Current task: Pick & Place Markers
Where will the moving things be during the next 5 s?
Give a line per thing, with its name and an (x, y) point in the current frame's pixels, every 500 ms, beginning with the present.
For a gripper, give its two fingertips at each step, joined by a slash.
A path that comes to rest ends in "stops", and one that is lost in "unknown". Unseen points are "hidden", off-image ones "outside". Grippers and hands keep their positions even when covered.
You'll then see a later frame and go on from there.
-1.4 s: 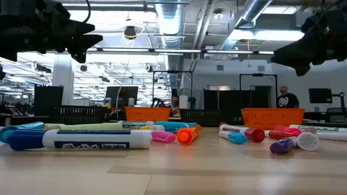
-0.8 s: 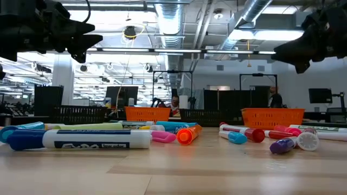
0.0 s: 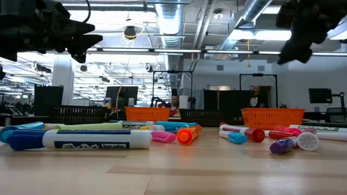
green-capped Expo marker: (322, 129) (322, 129) (322, 129) (322, 129) (322, 129) (322, 129) (320, 129) (320, 97) (227, 20) (157, 18) (113, 15)
robot's left gripper: (102, 38)/(95, 30) (102, 38)/(95, 30) (103, 40)/(95, 31) (103, 44)/(96, 36) (103, 43)/(96, 35) (104, 43)/(96, 35) (104, 43)/(96, 34) (104, 38)/(96, 29) (103, 26)/(95, 14) (100, 20)/(91, 6) (101, 24)/(92, 10)
robot's right gripper: (283, 61)/(282, 66) (315, 89)/(314, 93) (318, 99)/(319, 103) (314, 100)/(317, 106) (312, 121)/(316, 121) (324, 142)/(326, 137) (316, 133)/(317, 133) (298, 94)/(299, 95) (215, 17)/(216, 20) (149, 12)/(149, 16) (109, 9)/(110, 12)

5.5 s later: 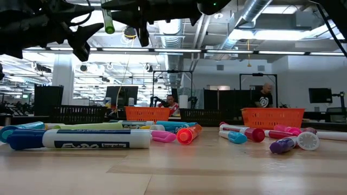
green-capped Expo marker: (107, 15) (105, 23) (104, 32) (104, 33) (108, 38) (113, 49) (113, 65) (101, 76) (89, 87) (79, 100) (78, 113)
robot's left gripper: (104, 26)/(95, 12) (108, 27)/(100, 13) (111, 30)/(104, 16) (110, 26)/(108, 21) (112, 29)/(110, 24) (116, 41)/(115, 37) (117, 56)/(117, 54) (99, 68)/(100, 67) (101, 86)/(101, 86) (90, 101)/(90, 101) (89, 107)/(89, 108)
robot's right gripper: (105, 10)/(106, 13) (101, 23)/(102, 26) (101, 26)/(102, 29) (102, 26)/(103, 30) (106, 19)/(106, 26) (142, 29)/(141, 37) (182, 52)/(182, 57) (189, 36)/(189, 40) (210, 39)/(211, 44) (215, 45)/(215, 49) (214, 45)/(215, 49)

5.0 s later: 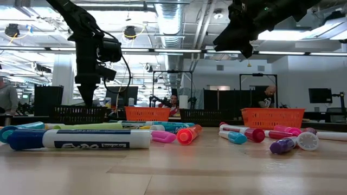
pink marker with white end: (309, 139) (309, 139) (309, 139) (309, 139) (309, 139) (309, 139) (309, 139) (305, 138) (298, 137) (302, 135) (294, 121)
purple-capped marker: (286, 145) (286, 145) (286, 145) (286, 145) (286, 145) (286, 145) (286, 145) (279, 145) (267, 144) (259, 143) (258, 143)
robot's left gripper: (89, 107)/(89, 108) (94, 98)/(95, 99) (108, 57)/(108, 53) (115, 39)/(115, 31) (110, 32)/(109, 22) (113, 34)/(111, 25) (110, 43)/(109, 35) stops
robot's right gripper: (214, 45)/(215, 49) (214, 45)/(215, 50) (215, 46)/(215, 50) (216, 43)/(216, 48) (254, 38)/(250, 45) (306, 75)/(296, 81) (315, 108)/(301, 110) (319, 137)/(304, 137) (315, 145)/(301, 143) (314, 145)/(307, 144) (317, 128)/(309, 128)

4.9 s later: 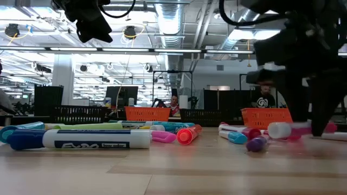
pink marker with white end: (303, 129) (259, 89) (192, 49) (142, 9) (136, 1) (137, 1) (136, 1) (136, 1) (135, 1) (137, 1) (141, 2)
robot's left gripper: (111, 42)/(110, 33) (112, 40)/(111, 31) (113, 30)/(111, 20) (112, 2)/outside outside outside outside outside outside outside outside
robot's right gripper: (315, 134)/(307, 133) (288, 90)/(282, 90) (180, 56)/(179, 59) outside outside outside outside outside outside outside outside

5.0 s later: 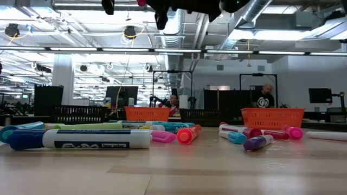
pink marker with white end: (141, 2) (142, 2) (141, 3) (125, 12) (102, 69) (83, 93) (80, 102) (76, 111) (75, 115) stops
robot's left gripper: outside outside outside (124, 7)/(125, 4) (108, 64)/(110, 64) (91, 90)/(92, 91) (86, 100)/(87, 101) (85, 104)/(85, 105) (86, 103)/(86, 105) (100, 51)/(102, 46) (102, 21)/(100, 10)
robot's right gripper: outside outside outside outside/(152, 1) (158, 3)/(156, 13) (160, 7)/(157, 17) (161, 11)/(159, 20) (161, 11)/(159, 20) (161, 10)/(159, 20) (175, 15)/(171, 25) (181, 5)/(176, 16)

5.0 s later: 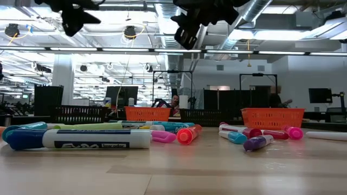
thick red-capped marker: (241, 132) (241, 132) (241, 132) (241, 132) (241, 132) (243, 132) (246, 132) (244, 126) (233, 113) (223, 100) (188, 41)
robot's left gripper: (102, 21)/(100, 10) (106, 17)/(103, 5) (106, 17)/(105, 5) (107, 18)/(105, 6) (107, 18)/(105, 6) (107, 17)/(105, 6) (107, 17)/(105, 6) (107, 17)/(105, 6) (107, 17)/(105, 6) (107, 17)/(105, 6) (109, 13)/(107, 1)
robot's right gripper: (181, 5)/(176, 16) (221, 49)/(219, 58) (238, 74)/(244, 80) (217, 83)/(227, 88) (228, 110)/(239, 113) (235, 130)/(246, 131) (233, 135)/(244, 136) (231, 135)/(242, 136) (234, 135)/(241, 136) (224, 121)/(228, 122) (174, 38)/(177, 42)

